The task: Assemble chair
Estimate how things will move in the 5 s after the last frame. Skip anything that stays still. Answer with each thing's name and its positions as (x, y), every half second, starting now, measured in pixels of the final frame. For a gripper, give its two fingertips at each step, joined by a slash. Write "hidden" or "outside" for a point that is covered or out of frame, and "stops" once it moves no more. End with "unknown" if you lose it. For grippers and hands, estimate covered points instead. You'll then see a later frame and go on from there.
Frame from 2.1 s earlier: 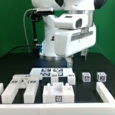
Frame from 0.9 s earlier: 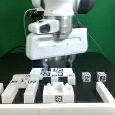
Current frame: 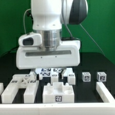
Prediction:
white chair seat: (58, 93) (58, 93) (63, 93) (69, 93) (73, 94) (86, 96) (90, 97) stops
gripper: (39, 80)/(58, 79) (41, 89)/(60, 87) (46, 91)/(57, 90) (51, 91)/(52, 90) (52, 90)/(53, 90) (67, 95)/(68, 95) (74, 97)/(74, 97) (69, 98)/(79, 97) (63, 98)/(84, 97) (61, 91)/(82, 90) (64, 75)/(83, 74)

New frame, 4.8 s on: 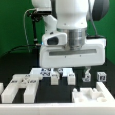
white chair leg: (71, 79) (71, 79) (71, 79) (71, 79) (71, 79) (71, 79) (72, 76) (76, 69) (81, 63) (86, 63) (100, 72)
gripper: (63, 78)/(82, 77) (64, 75)/(83, 74) (65, 71)/(82, 71) (64, 76)/(81, 76) (64, 79)/(80, 80) (69, 80)/(75, 80) (69, 79)/(76, 79) (72, 68)/(80, 67) (77, 66)/(86, 65) (82, 61)/(91, 60) (97, 68)/(106, 67)

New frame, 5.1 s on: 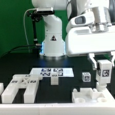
white chair leg: (103, 74) (101, 81) (104, 85) (103, 89) stops
gripper: (99, 69)/(109, 68) (97, 76)/(106, 75) (100, 80)/(109, 79) (99, 84)/(108, 83) (96, 85)/(111, 83) (93, 85)/(114, 83) (94, 82)/outside (93, 86)/(114, 84) (97, 86)/(110, 84) (99, 85)/(109, 86) (101, 85)/(106, 88)

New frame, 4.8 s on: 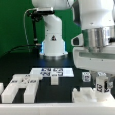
gripper: (100, 85)/(107, 87) (99, 85)/(109, 88) (98, 85)/outside (97, 87)/outside (99, 87)/(110, 87) (103, 86)/(109, 88) (93, 86)/(110, 88) (89, 87)/(112, 86) (92, 87)/(110, 85) (98, 86)/(108, 87) (105, 85)/(109, 88)

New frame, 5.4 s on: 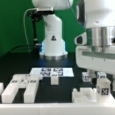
gripper: (100, 84)/(111, 88) (94, 86)/outside (96, 89)/(114, 88) (99, 88)/(109, 89) (99, 87)/(104, 90) (99, 86)/(105, 90) (94, 87)/outside (93, 89)/outside (98, 89)/(109, 89) (100, 87)/(105, 90) (101, 87)/(101, 90)

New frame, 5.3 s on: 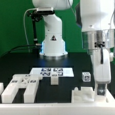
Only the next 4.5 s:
gripper: (100, 86)/(102, 92) (88, 69)/(93, 72) (87, 70)/(92, 74) (76, 71)/(86, 74) (68, 74)/(84, 76) (63, 75)/(81, 75) (48, 78)/(66, 77) (48, 77)/(65, 76) (47, 75)/(65, 75) (47, 77)/(63, 76)

